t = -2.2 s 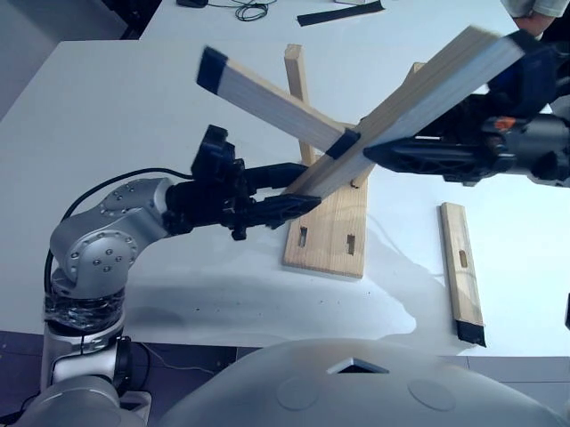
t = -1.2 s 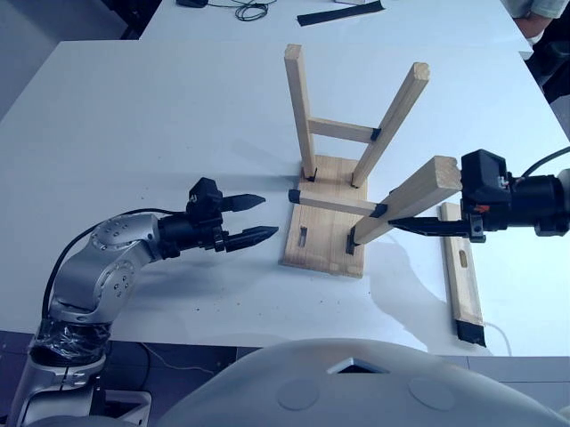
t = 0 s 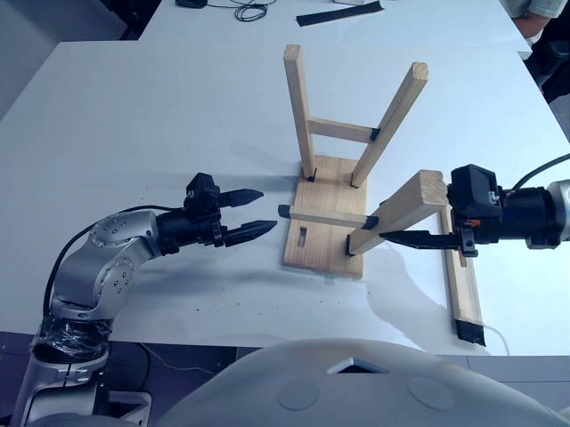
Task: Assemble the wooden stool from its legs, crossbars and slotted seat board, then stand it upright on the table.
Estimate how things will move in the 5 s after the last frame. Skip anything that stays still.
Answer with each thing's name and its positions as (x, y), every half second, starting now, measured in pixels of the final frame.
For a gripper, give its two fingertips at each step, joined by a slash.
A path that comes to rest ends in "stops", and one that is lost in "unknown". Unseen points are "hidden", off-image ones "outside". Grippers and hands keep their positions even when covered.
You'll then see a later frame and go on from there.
slotted wooden seat board: (328, 215) (318, 209) (324, 206) (330, 203) (324, 202) (318, 202) (313, 201) stops
H-shaped wooden leg frame: (344, 125) (330, 120) (336, 117) (343, 115) (333, 116) (323, 117) (313, 117) (315, 114) stops
wooden leg with crossbar: (376, 215) (369, 214) (371, 206) (373, 197) (366, 198) (359, 198) (352, 198) (356, 200) stops
left gripper: (264, 194)/(277, 222) (265, 189)/(278, 218) (265, 189)/(278, 217) (265, 189)/(279, 216) (265, 188)/(278, 216) (265, 187)/(278, 215) (265, 187)/(277, 214) (247, 209)/(263, 235) (225, 232)/(248, 255) (226, 233)/(250, 256) (224, 222)/(248, 245)
right gripper: (379, 204)/(379, 235) (373, 202)/(372, 233) (375, 195)/(374, 224) (376, 189)/(375, 215) (372, 188)/(370, 217) (369, 187)/(365, 218) (365, 187)/(360, 220) (436, 203)/(422, 241) (490, 235)/(459, 270) (488, 271)/(454, 298) (470, 274)/(438, 295)

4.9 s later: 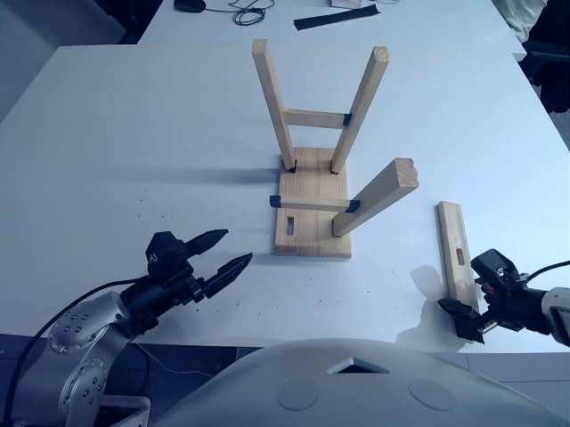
slotted wooden leg: (462, 271) (454, 255) (454, 218) (455, 134) (387, 85) (338, 59) (316, 66) (306, 69) (303, 69) (300, 69) (250, 78)
left gripper: (229, 230)/(253, 254) (204, 190)/(230, 210) (165, 128)/(196, 142) (172, 33)/(205, 44) (268, 12)/(292, 18) (329, 10)/(345, 20) (337, 34)/(347, 65) (336, 44)/(344, 80) (330, 46)/(337, 75) (323, 47)/(330, 70) (266, 52)/(274, 76)
right gripper: (472, 278)/(438, 302) (461, 255)/(437, 269) (462, 216)/(441, 224) (465, 137)/(441, 145) (395, 77)/(375, 97) (349, 49)/(332, 79) (339, 73)/(327, 108) (336, 82)/(328, 123) (339, 81)/(334, 128) (342, 81)/(340, 133) (402, 68)/(392, 122)

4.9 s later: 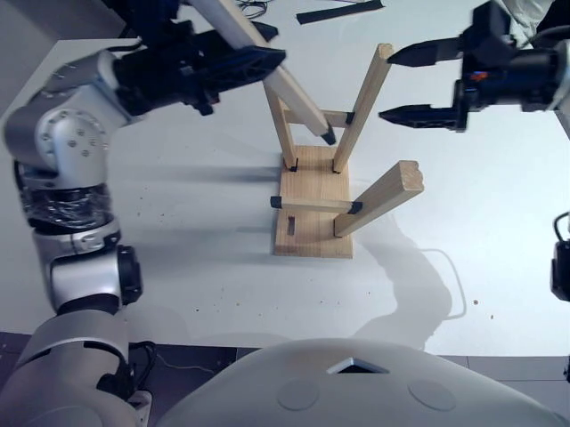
slotted wooden seat board: (313, 200) (313, 200) (313, 200) (313, 200) (314, 199) (315, 197) (315, 195) (316, 194) (316, 193) (319, 191) (325, 189)
H-shaped wooden leg frame: (316, 113) (316, 113) (316, 113) (316, 113) (316, 112) (316, 110) (316, 109) (318, 107) (321, 105) (324, 104) (328, 103)
wooden leg with crossbar: (358, 201) (358, 201) (358, 201) (361, 202) (362, 200) (362, 198) (362, 195) (362, 194) (362, 192) (366, 189) (376, 185)
slotted wooden leg: (264, 59) (197, 154) (219, 178) (237, 188) (246, 191) (250, 188) (253, 186) (257, 183) (262, 181) (269, 180) (280, 180)
left gripper: (278, 31)/(286, 54) (218, 138)/(224, 163) (240, 162)/(247, 187) (256, 173)/(262, 198) (265, 176)/(269, 202) (270, 175)/(272, 201) (274, 175)/(274, 200) (279, 173)/(278, 199) (283, 172)/(282, 197) (290, 171)/(290, 196) (300, 171)/(301, 196)
right gripper: (387, 60)/(379, 115) (463, 104)/(444, 149) (446, 135)/(436, 181) (439, 134)/(430, 181) (431, 143)/(424, 192) (423, 160)/(417, 210) (414, 176)/(410, 228) (408, 182)/(403, 235) (402, 185)/(395, 239) (393, 191)/(387, 244) (382, 201)/(378, 250)

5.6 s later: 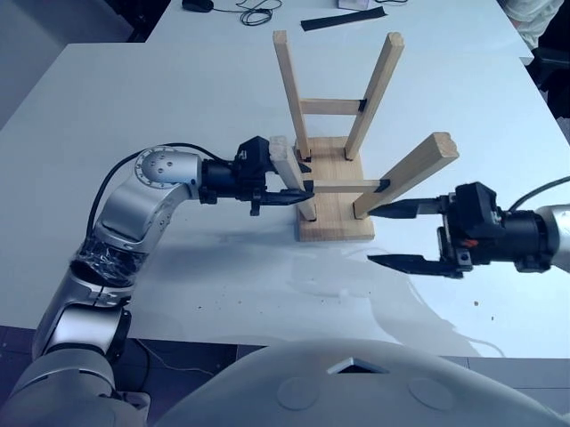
slotted wooden seat board: (332, 187) (334, 186) (335, 185) (335, 185) (334, 185) (335, 184) (336, 174) (336, 172) (336, 172) (338, 170) (339, 167)
H-shaped wooden leg frame: (332, 101) (336, 101) (338, 101) (338, 101) (336, 102) (337, 101) (331, 88) (330, 85) (330, 85) (331, 84) (335, 81)
wooden leg with crossbar: (387, 180) (391, 178) (392, 178) (392, 178) (388, 176) (389, 175) (390, 161) (390, 157) (390, 157) (392, 155) (391, 151)
slotted wooden leg: (294, 180) (297, 177) (298, 175) (298, 174) (298, 173) (300, 172) (302, 163) (303, 161) (303, 161) (304, 160) (304, 155)
left gripper: (312, 170)/(314, 195) (314, 167)/(318, 191) (315, 166)/(319, 189) (315, 165)/(318, 189) (315, 165)/(317, 188) (317, 164)/(319, 187) (297, 177)/(305, 202) (280, 98)/(296, 113) (277, 10)/(300, 14) (317, 27)/(341, 36) (314, 19)/(338, 27)
right gripper: (368, 213)/(367, 257) (313, 170)/(307, 181) (323, 140)/(319, 146) (334, 140)/(319, 156) (336, 141)/(318, 158) (340, 30)/(311, 48) (323, 0)/(294, 4) (378, 0)/(350, 0) (430, 0)/(404, 0) (435, 0)/(408, 0) (477, 0)/(451, 0)

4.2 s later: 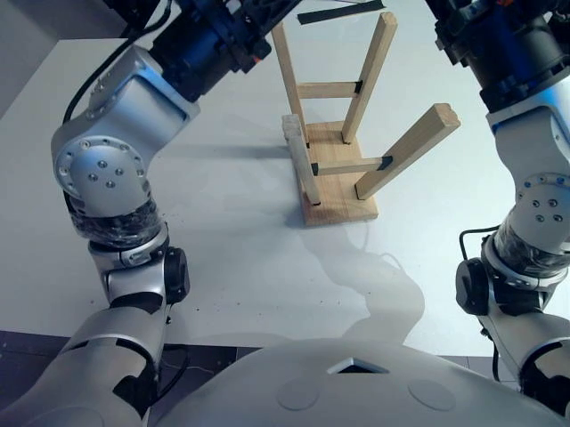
slotted wooden seat board: (336, 172) (340, 169) (338, 165) (338, 175) (338, 185) (315, 211) (309, 217) (308, 218) (309, 219) (314, 222) (320, 224)
H-shaped wooden leg frame: (330, 85) (331, 84) (337, 79) (323, 89) (309, 100) (259, 149) (250, 157) (251, 159) (250, 157) (253, 153) (255, 149)
wooden leg with crossbar: (390, 157) (393, 153) (390, 150) (400, 152) (410, 154) (388, 150) (379, 156) (379, 157) (375, 155) (371, 149) (368, 143)
slotted wooden leg: (303, 161) (305, 160) (303, 151) (323, 169) (343, 187) (372, 220) (365, 230) (364, 231) (367, 220) (377, 190) (388, 161)
left gripper: (294, 0)/(318, 0) (332, 44)/(356, 60) (302, 2)/(325, 5) (313, 83)/(328, 98) (324, 165)/(331, 190) (348, 185)/(354, 216) (309, 214)/(317, 242) (238, 225)/(248, 249) (210, 194)/(223, 215) (219, 207)/(232, 229) (228, 220)/(240, 243)
right gripper: (419, 0)/(392, 0) (445, 0)/(419, 0) (499, 0)/(472, 0) (451, 89)/(431, 96) (403, 179)/(391, 192) (378, 162)/(365, 175) (395, 168)/(382, 184) (420, 200)/(409, 218) (407, 224)/(399, 245) (409, 223)/(400, 244) (411, 223)/(401, 243)

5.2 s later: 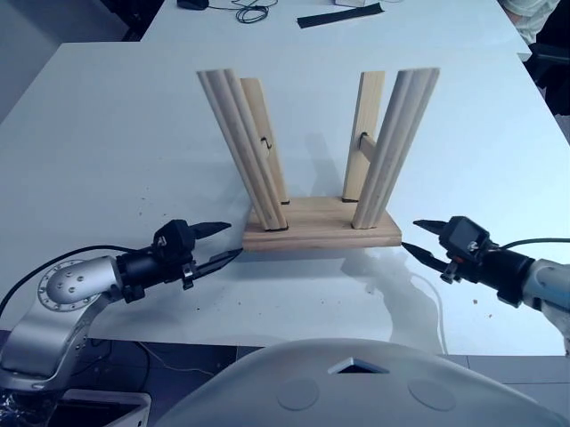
slotted wooden seat board: (322, 225) (315, 230) (309, 234) (303, 238) (312, 212) (321, 186) (325, 162) (327, 140) (324, 128) (318, 132) (318, 132)
H-shaped wooden leg frame: (256, 147) (256, 151) (255, 156) (254, 160) (258, 152) (262, 144) (264, 152) (265, 163) (262, 169) (256, 167) (256, 167)
wooden leg with crossbar: (366, 141) (360, 154) (355, 167) (349, 181) (359, 173) (369, 165) (371, 180) (373, 200) (371, 209) (369, 205) (369, 205)
slotted wooden leg: (392, 149) (382, 152) (372, 154) (362, 156) (370, 137) (379, 118) (377, 121) (372, 129) (369, 136) stops
left gripper: (232, 225)/(243, 249) (227, 223)/(238, 247) (221, 222)/(232, 245) (216, 220)/(227, 243) (218, 212)/(230, 236) (219, 205)/(232, 229) (213, 186)/(228, 211) (206, 164)/(222, 189) (185, 141)/(204, 161) (178, 138)/(198, 147) (209, 148)/(227, 154)
right gripper: (412, 222)/(402, 243) (406, 225)/(396, 246) (399, 228)/(390, 248) (393, 230)/(384, 251) (408, 219)/(397, 240) (424, 207)/(410, 230) (439, 181)/(423, 204) (455, 153)/(436, 174) (468, 140)/(447, 154) (455, 147)/(436, 152) (421, 144)/(404, 150)

